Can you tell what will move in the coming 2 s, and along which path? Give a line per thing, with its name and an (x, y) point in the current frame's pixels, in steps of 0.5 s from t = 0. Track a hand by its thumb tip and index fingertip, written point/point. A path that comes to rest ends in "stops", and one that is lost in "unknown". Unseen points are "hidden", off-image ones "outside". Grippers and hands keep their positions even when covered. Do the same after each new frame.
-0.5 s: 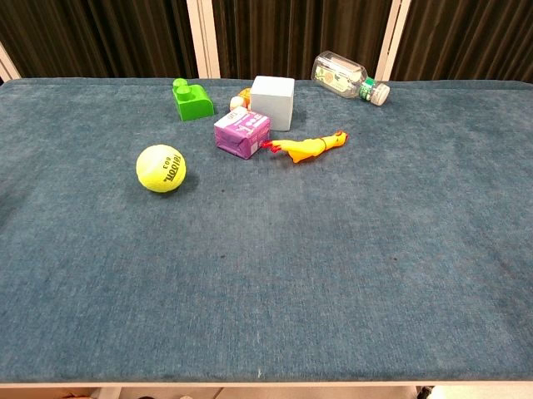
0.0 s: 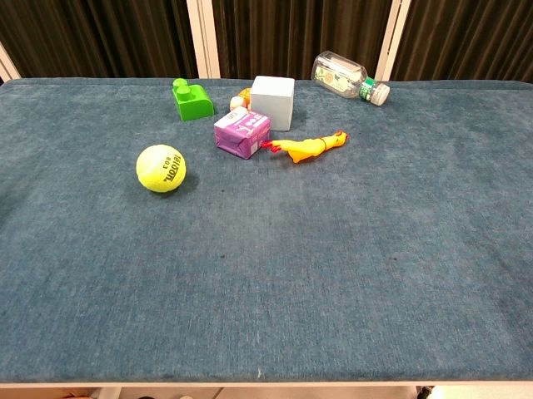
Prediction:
left robot hand: outside outside (68, 191)/(97, 94) (116, 199)/(142, 115) (144, 200)/(171, 126)

